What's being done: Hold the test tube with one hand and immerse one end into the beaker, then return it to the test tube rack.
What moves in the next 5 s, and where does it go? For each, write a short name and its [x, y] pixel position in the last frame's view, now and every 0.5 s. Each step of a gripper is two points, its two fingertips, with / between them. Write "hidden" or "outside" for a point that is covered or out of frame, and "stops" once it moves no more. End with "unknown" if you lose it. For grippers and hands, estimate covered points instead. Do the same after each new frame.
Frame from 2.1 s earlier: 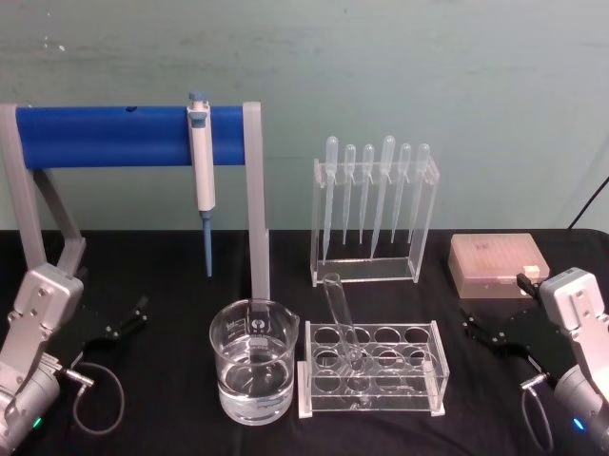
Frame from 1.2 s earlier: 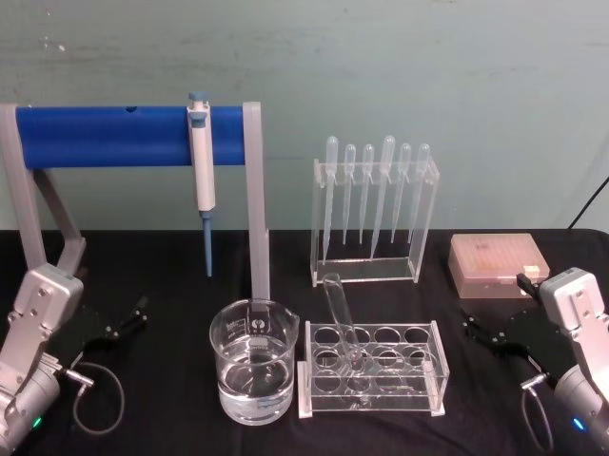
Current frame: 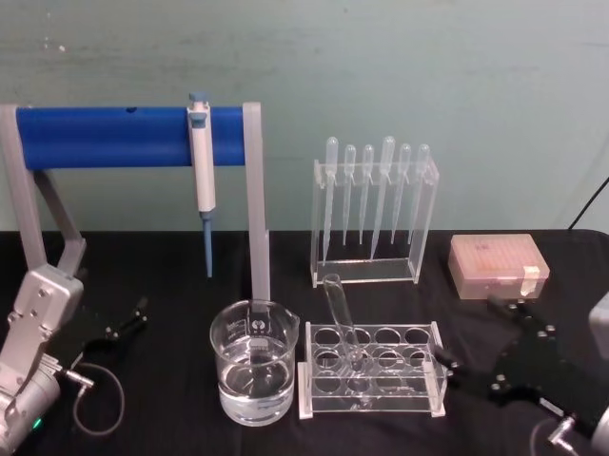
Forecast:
glass test tube: [347, 340] [347, 340] [347, 340] [347, 340] [352, 330] [366, 294] [368, 260] [315, 244] [277, 257] [265, 289] [262, 313]
robot's right gripper: [436, 353]/[484, 304] [343, 332]/[384, 281] [310, 322]/[350, 274] [313, 312]/[337, 283] [325, 298]/[335, 287] [351, 252]/[362, 242] [356, 215]/[368, 205] [296, 202]/[309, 191] [254, 210]/[267, 199] [246, 254]/[258, 243] [243, 287]/[255, 276]

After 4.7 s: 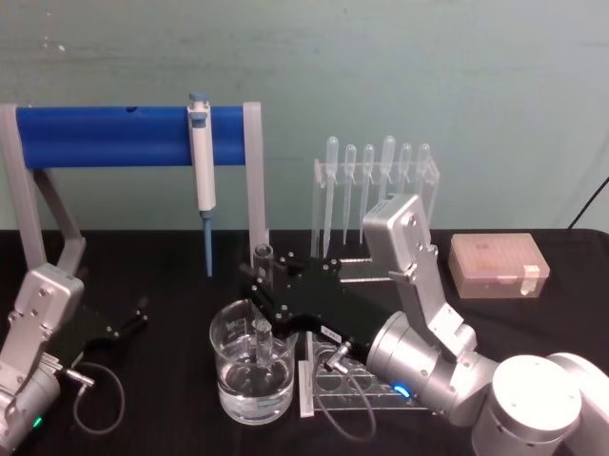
glass test tube: [264, 308] [261, 316] [258, 324] stops
robot's right gripper: [246, 272]/[259, 261] [242, 291]/[254, 280] stops

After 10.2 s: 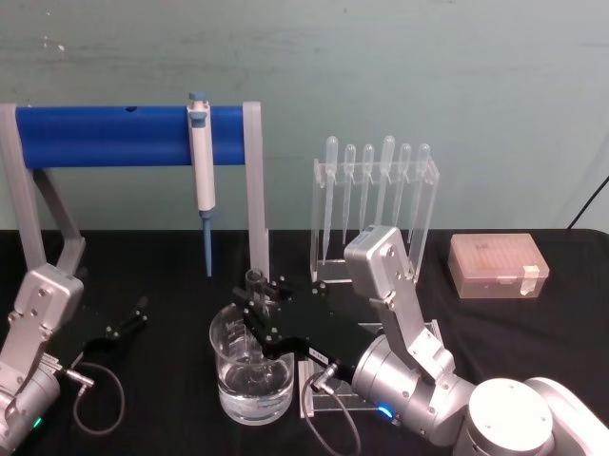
glass test tube: [257, 328] [257, 328] [257, 328] [257, 328] [257, 328] [257, 328] [257, 328] [257, 328] [256, 327] [254, 318] [249, 281]
robot's right gripper: [240, 295]/[252, 284] [240, 295]/[252, 284] [240, 295]/[252, 284] [240, 294]/[252, 284] [240, 295]/[252, 284] [240, 295]/[252, 284] [240, 294]/[252, 284] [240, 295]/[252, 284] [240, 295]/[252, 284] [237, 288]/[249, 277] [231, 241]/[244, 229]

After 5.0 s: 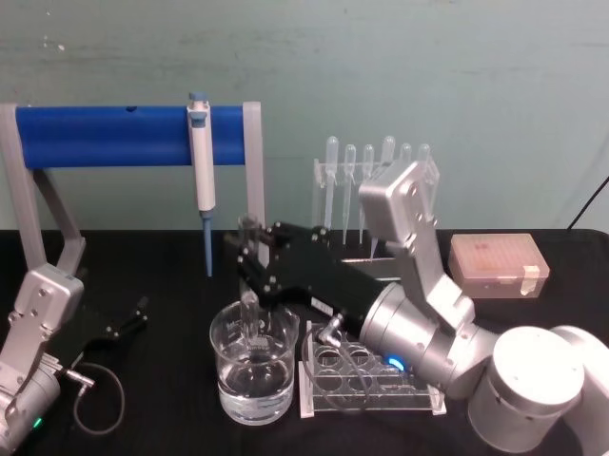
glass test tube: [249, 281] [264, 237] [342, 236] [350, 259] [357, 283] [365, 307] [365, 325] [363, 334] stops
robot's right gripper: [231, 241]/[244, 229] [250, 188]/[264, 177] [330, 194]/[343, 183] [358, 237]/[371, 226] [359, 254]/[372, 244] [356, 268]/[368, 260] [353, 287]/[365, 279] [352, 299]/[364, 290] [339, 300]/[371, 277] [358, 256]/[415, 220] [486, 223]/[551, 203]

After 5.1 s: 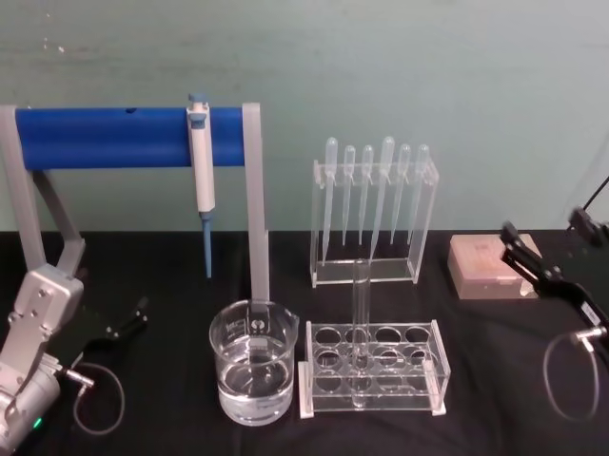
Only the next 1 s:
robot's right gripper: [505, 231]/[571, 215] [493, 295]/[555, 273] [466, 316]/[524, 283]

